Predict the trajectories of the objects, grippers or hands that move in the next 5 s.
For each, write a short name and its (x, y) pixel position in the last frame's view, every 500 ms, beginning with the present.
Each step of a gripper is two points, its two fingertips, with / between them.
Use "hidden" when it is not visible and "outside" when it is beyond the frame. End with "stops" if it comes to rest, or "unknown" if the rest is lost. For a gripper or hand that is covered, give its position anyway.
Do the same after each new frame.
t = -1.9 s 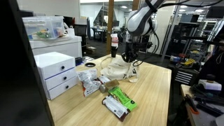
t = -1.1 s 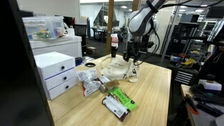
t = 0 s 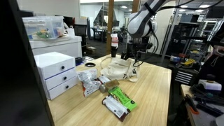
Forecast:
cream canvas tote bag: (120, 70) (120, 70) (120, 70) (120, 68) (121, 66) (121, 64) (120, 55) (120, 52) (123, 61) (127, 67) (145, 53)
gripper: (135, 64)/(125, 65) (133, 66)/(124, 67) (129, 67)/(125, 67) (126, 66)/(126, 66) (127, 59)/(127, 59) (126, 55)/(126, 55) (123, 45)/(123, 45) (122, 30)/(122, 30) (126, 49)/(126, 49) (135, 50)/(135, 50) (148, 32)/(148, 32)

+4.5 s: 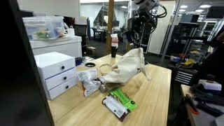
cream canvas tote bag: (126, 68) (144, 54) (127, 53) (116, 52) (115, 53) (112, 61) (111, 64) (111, 63) (111, 64) (112, 64) (113, 65)
small silver can: hidden (129, 76) (128, 75) (121, 71) (119, 69) (120, 69) (120, 68) (120, 68) (120, 68) (120, 68) hidden
gripper: (134, 51)/(133, 51) (148, 34)/(148, 33) (129, 34)/(129, 34) (116, 36)/(116, 36) (116, 41)/(116, 41) (120, 53)/(117, 53) (123, 55)/(116, 56) (121, 45)/(113, 43) (120, 46)/(111, 43) (119, 56)/(115, 56) (118, 57)/(118, 57)

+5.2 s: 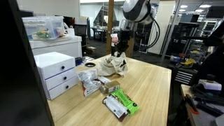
cream canvas tote bag: (113, 66) (113, 69) (115, 70) (116, 72) (117, 73) (119, 73) stops
gripper: (119, 57)/(118, 57) (118, 62)/(118, 62) (120, 67)/(120, 67) (124, 71)/(124, 71) (121, 70)/(120, 71) (126, 56)/(120, 57) (126, 54)/(118, 55) (120, 60)/(112, 61) (116, 64)/(110, 66) (114, 65)/(112, 66) (115, 62)/(115, 62)

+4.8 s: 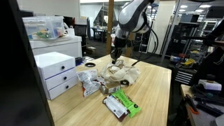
cream canvas tote bag: (120, 73) (120, 73) (120, 73) (120, 73) (120, 73) (119, 73) (118, 74) (115, 73) (113, 72) (112, 72) (116, 76)
gripper: (114, 64)/(113, 64) (116, 60)/(115, 61) (116, 58)/(111, 60) (119, 59)/(112, 61) (125, 63)/(117, 66) (128, 64)/(120, 68) (124, 67)/(117, 71) (117, 66)/(108, 69) (113, 63)/(104, 66) (112, 65)/(103, 68) (120, 70)/(111, 75)

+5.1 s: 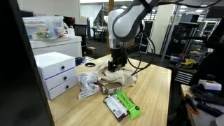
cream canvas tote bag: (117, 77) (127, 82) (127, 81) (124, 80) (117, 76) (116, 74) (117, 76) (120, 79) stops
green pistachio packet: (127, 105) (133, 110) (133, 110) (133, 110) (133, 110) (133, 110) (134, 110) stops
gripper: (123, 71)/(114, 76) (132, 70)/(124, 78) (122, 67)/(114, 74) (117, 64)/(108, 69) (113, 58)/(104, 61) (114, 58)/(105, 61) (117, 65)/(108, 69) (121, 64)/(112, 69) (124, 62)/(116, 67) (125, 64)/(117, 69) (125, 67)/(116, 72)

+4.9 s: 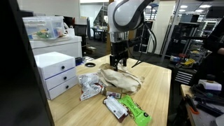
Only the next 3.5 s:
cream canvas tote bag: (120, 79) (119, 79) (116, 77) (112, 73) stops
gripper: (125, 66)/(117, 72) (122, 69)/(114, 75) (115, 68)/(106, 72) (110, 61)/(101, 64) (112, 62)/(103, 65) (114, 55)/(104, 57) (122, 54)/(112, 55) (125, 52)/(115, 52)

